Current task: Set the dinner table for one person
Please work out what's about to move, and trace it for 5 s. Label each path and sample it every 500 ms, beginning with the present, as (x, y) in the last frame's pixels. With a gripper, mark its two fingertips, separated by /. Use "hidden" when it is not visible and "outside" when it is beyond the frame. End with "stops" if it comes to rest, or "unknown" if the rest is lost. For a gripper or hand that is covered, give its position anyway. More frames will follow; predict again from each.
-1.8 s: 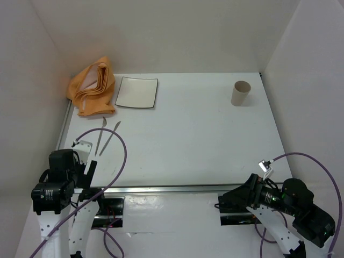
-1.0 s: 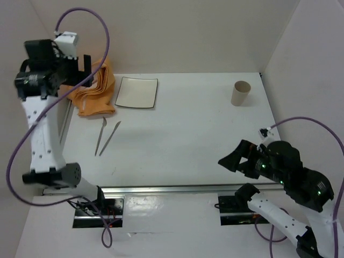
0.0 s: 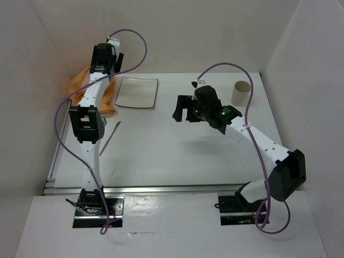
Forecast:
orange cloth placemat: (92, 89) (92, 89) (127, 91) (169, 105) (167, 146) (163, 151) (162, 153) (166, 153) (173, 147) (175, 145) (175, 146)
robot's left gripper: (98, 62)/(114, 66) (104, 68)/(104, 68) (116, 41)/(116, 41) (168, 61)/(168, 61) (146, 109)/(146, 109) (131, 125)/(131, 125) (130, 125)/(130, 125) (129, 121)/(129, 121) (137, 120)/(137, 120) (125, 105)/(139, 112) (121, 132)/(128, 136)
robot's right gripper: (174, 116)/(190, 115) (173, 109)/(189, 108) (183, 117)/(199, 117) (203, 110)/(221, 113) (197, 124)/(215, 125) (184, 118)/(199, 121) (182, 121)/(183, 121) (205, 114)/(205, 114) (212, 118)/(212, 118) (212, 105)/(222, 109) (211, 139)/(220, 143)

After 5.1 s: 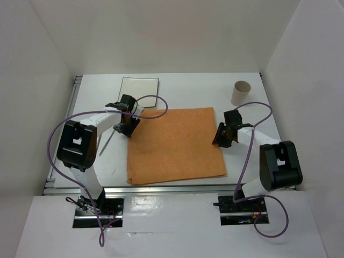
square white plate: (138, 92) (138, 92) (138, 92) (138, 92) (138, 92) (138, 92) (139, 92) (142, 94) (142, 95) (144, 95) (145, 95)
robot's left gripper: (122, 133)/(129, 137) (128, 127)/(134, 131) (125, 112)/(133, 117) (138, 116)/(147, 121) (112, 94)/(122, 91) (119, 106)/(127, 101) (122, 101)/(125, 99) (126, 103)/(126, 103) (125, 107)/(126, 105) (129, 107)/(129, 107) (129, 104)/(129, 104)
robot's right gripper: (213, 143)/(217, 145) (221, 143)/(221, 143) (218, 131)/(227, 136) (211, 131)/(211, 131) (193, 128)/(193, 128) (186, 128)/(186, 128) (189, 122)/(189, 122) (192, 119)/(192, 119) (193, 119)/(193, 119) stops

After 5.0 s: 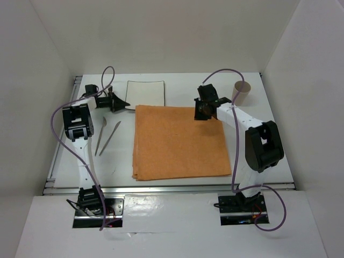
square white plate: (145, 96) (142, 89) (147, 91) (154, 95) (167, 119) (176, 137) (182, 141) (183, 141) (181, 141) (180, 142) (177, 143)
robot's left gripper: (130, 105)/(130, 105) (128, 99)/(128, 99) (129, 100)/(129, 100) (135, 101)/(135, 101) (151, 126)/(151, 126) (155, 133)/(155, 133) (164, 129)/(164, 129) (165, 127)/(165, 127) (159, 107)/(164, 110) (137, 114)/(143, 116) (135, 121)/(140, 122)
robot's right gripper: (195, 119)/(196, 119) (196, 120)/(196, 120) (196, 119)/(196, 119) (198, 120)/(198, 120) (209, 121)/(209, 121) (208, 134)/(209, 134) (199, 142)/(205, 143) (198, 145)/(205, 147) (201, 146)/(208, 148) (200, 154)/(201, 154) (196, 154)/(198, 154)

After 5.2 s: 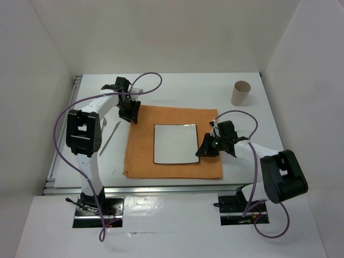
metal knife: (110, 138) (110, 138) (110, 138) (110, 138) (110, 138) (110, 138) (110, 138) (111, 138) (120, 115) (130, 103) (136, 100)
robot's left gripper: (131, 122)/(137, 123) (130, 122)/(136, 124) (129, 122)/(135, 123) (125, 112)/(131, 114) (107, 129)/(113, 131) (106, 137)/(112, 139) (106, 139)/(111, 141) (111, 142)/(111, 142) (121, 119)/(121, 119) (131, 103)/(131, 103) (137, 106)/(137, 106)
robot's right gripper: (196, 154)/(197, 154) (195, 158)/(196, 159) (196, 146)/(203, 148) (208, 127)/(216, 129) (212, 123)/(212, 123) (211, 122)/(211, 122) (205, 117)/(213, 121) (207, 107)/(217, 111) (176, 124)/(184, 122) (140, 126)/(145, 122) (131, 120)/(134, 118)

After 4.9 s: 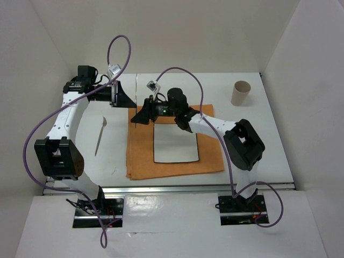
metal knife: (136, 101) (134, 99) (168, 104) (201, 130) (207, 138) (207, 141) stops
robot's left gripper: (137, 106)/(137, 106) (136, 106)/(136, 106) (115, 101)/(127, 102) (102, 113)/(116, 114) (101, 116)/(115, 117) (101, 115)/(115, 117) (101, 115)/(115, 117) (101, 116)/(115, 117) (92, 128)/(105, 134) (96, 140)/(102, 143) (101, 140)/(101, 140)
robot's right gripper: (131, 120)/(134, 117) (132, 119)/(133, 119) (164, 120)/(164, 120) (206, 144)/(207, 144) (206, 151)/(207, 151) (207, 155)/(207, 155) (205, 157)/(206, 157) (203, 159)/(210, 159) (198, 128)/(209, 129) (199, 133)/(211, 134) (201, 133)/(213, 134)

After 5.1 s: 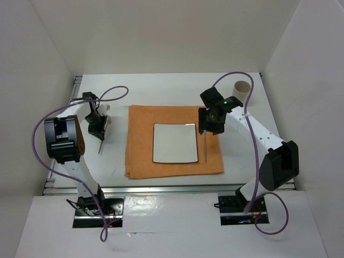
metal fork: (104, 134) (125, 129) (144, 142) (145, 146) stops
beige cup: (240, 93) (240, 93) (240, 93) (240, 93) (240, 93) (240, 93) (240, 93) (236, 93) (216, 92) (201, 108) (200, 108)
robot's left gripper: (104, 139)/(104, 139) (126, 135)/(126, 135) (145, 148)/(145, 148) (145, 152)/(145, 152) (141, 151)/(148, 148) (135, 130)/(142, 129) (121, 117)/(130, 117) (119, 117)/(128, 118) (117, 117)/(126, 117) stops
robot's right gripper: (201, 133)/(213, 134) (201, 133)/(212, 133) (202, 134)/(214, 135) (201, 135)/(213, 136) (201, 135)/(213, 135) (228, 94)/(242, 101) (244, 88)/(256, 93) (250, 93)/(250, 93) (220, 90)/(220, 90) (209, 105)/(209, 105) (207, 106)/(208, 106)

